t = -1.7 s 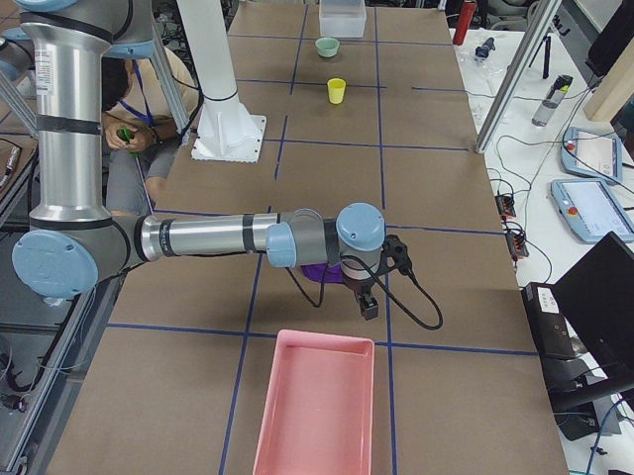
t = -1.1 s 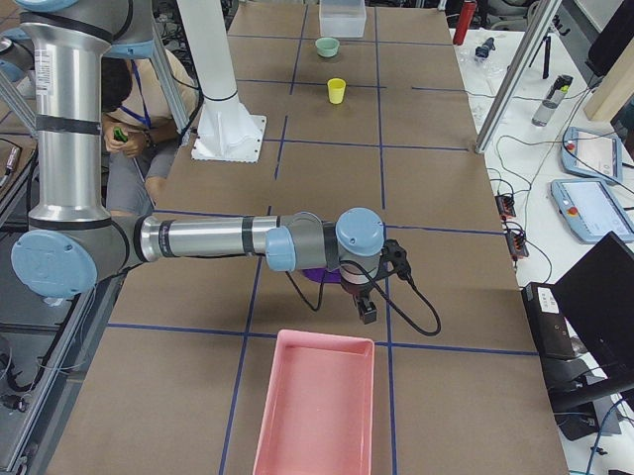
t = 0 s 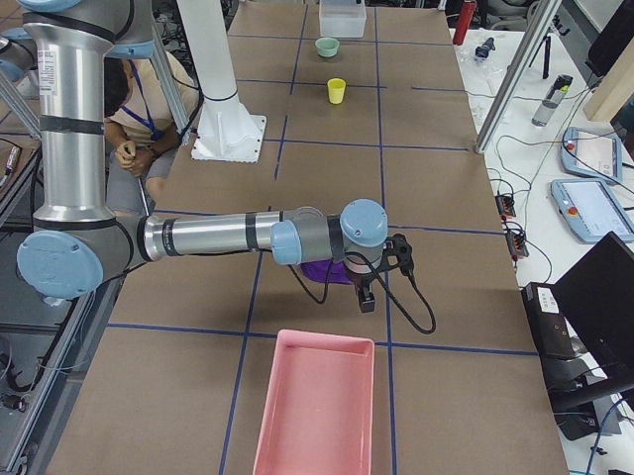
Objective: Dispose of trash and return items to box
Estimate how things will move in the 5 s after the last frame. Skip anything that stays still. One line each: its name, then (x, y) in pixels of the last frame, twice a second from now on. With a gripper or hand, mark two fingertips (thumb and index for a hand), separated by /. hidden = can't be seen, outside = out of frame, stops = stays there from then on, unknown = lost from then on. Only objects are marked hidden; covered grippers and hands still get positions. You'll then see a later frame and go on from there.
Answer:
yellow cup: (337, 91) (337, 91) (337, 91) (337, 91) (337, 91) (342, 77) (350, 57) (356, 36) (349, 14) (344, 4) (343, 11)
hand on the left: (132, 147)/(131, 157) (128, 143)/(129, 151) (125, 138)/(127, 146) (121, 134)/(125, 141) (118, 137)/(121, 144) (117, 138)/(120, 144) (118, 138)/(121, 144) (119, 138)/(122, 144) outside outside outside
hand on the right: (133, 158)/(127, 167) (130, 153)/(124, 161) (127, 147)/(121, 155) (124, 142)/(118, 150) (122, 142)/(115, 150) (122, 142)/(116, 150) (124, 142)/(118, 150) (125, 142)/(119, 150) outside outside outside
robot's left gripper: outside (350, 38)/(348, 44) (346, 64)/(344, 73) (342, 70)/(340, 79) (337, 76)/(335, 84) (332, 82)/(331, 87) (335, 78)/(335, 78) (356, 26)/(356, 27) outside outside (343, 1)/(343, 1)
robot's right gripper: (356, 272)/(365, 305) (357, 267)/(365, 300) (356, 267)/(364, 300) (356, 268)/(363, 301) (355, 269)/(362, 302) (355, 268)/(362, 300) (356, 264)/(363, 296) (345, 245)/(354, 274) (337, 223)/(341, 251) (336, 220)/(338, 247) (336, 219)/(337, 246)

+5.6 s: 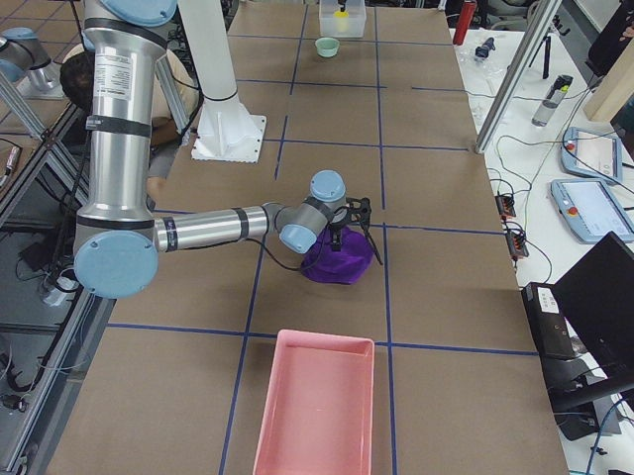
purple cloth: (338, 257) (338, 257) (338, 257) (339, 272) (342, 292) (338, 323) (326, 366) (315, 409) stops
hand on the left: outside outside outside outside outside (133, 121)/(137, 127) (130, 128)/(131, 136) (126, 136)/(126, 145) (125, 137)/(125, 146) stops
robot's left gripper: (341, 6)/(341, 7) (345, 5)/(343, 7) outside outside/(358, 3) (355, 15)/(353, 19) (353, 19)/(351, 23) (345, 20)/(344, 26) (334, 26)/(335, 32) (329, 37)/(330, 44) (327, 44)/(327, 50) (326, 46)/(326, 52)
robot's right gripper: (339, 222)/(338, 247) (339, 231)/(338, 255) (338, 244)/(337, 253) (342, 236)/(342, 236) (353, 247)/(353, 248) (338, 320)/(338, 321) (316, 388)/(316, 389) (310, 394)/(312, 404) (327, 358)/(334, 396) (365, 291)/(374, 327) (368, 254)/(376, 287)

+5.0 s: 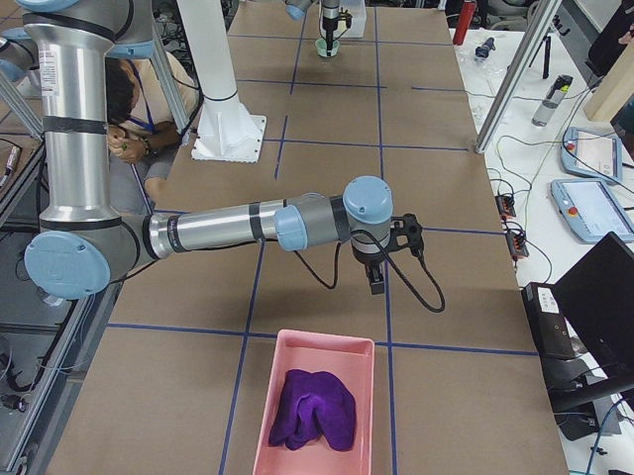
light green bowl: (327, 47) (329, 47) (341, 29) (354, 11) hidden hidden hidden (346, 10) stops
hand on the left: (122, 139)/(123, 145) (119, 139)/(121, 145) (128, 136)/(127, 144) (136, 133)/(134, 144) (134, 134)/(133, 144) (132, 134)/(132, 144) (127, 135)/(127, 144) stops
robot's left gripper: (326, 46)/(326, 52) (327, 49)/(327, 51) (336, 42)/(336, 42) (354, 6)/(354, 6) outside outside outside (344, 1)/(344, 3) outside/(351, 0) outside outside
robot's right gripper: (368, 254)/(376, 287) (365, 247)/(373, 280) (364, 236)/(370, 268) (362, 232)/(367, 263) (360, 231)/(365, 262) (358, 233)/(363, 264) (357, 234)/(361, 266) (357, 233)/(361, 265) (356, 226)/(361, 257) (351, 218)/(356, 249) (340, 239)/(345, 269)

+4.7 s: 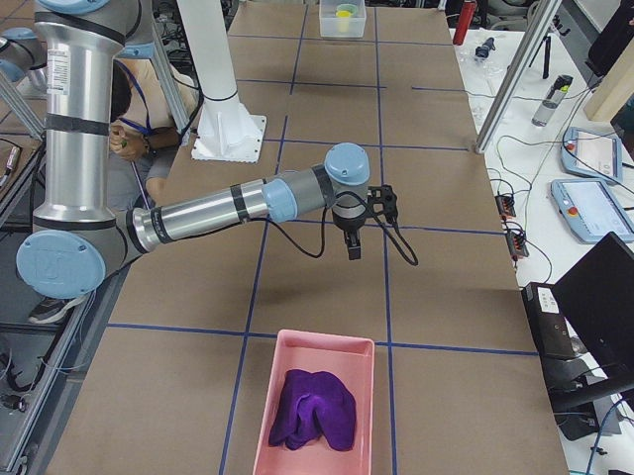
hand on the left: (123, 138)/(123, 146) (123, 138)/(123, 146) (123, 138)/(123, 146) (123, 137)/(123, 146) (126, 137)/(126, 145) (129, 141)/(129, 150) (133, 146)/(131, 154) stops
hand on the right: (126, 145)/(120, 153) (126, 145)/(120, 153) (126, 145)/(120, 153) (127, 145)/(120, 153) (130, 144)/(123, 153) (132, 150)/(125, 159) (135, 156)/(128, 164) stops
robot's right gripper: (348, 226)/(353, 256) (334, 247)/(339, 277) (332, 253)/(339, 283) (331, 252)/(337, 283) (344, 256)/(347, 287) (344, 271)/(344, 303) (341, 273)/(341, 306) (343, 274)/(343, 307) (345, 280)/(344, 312) stops

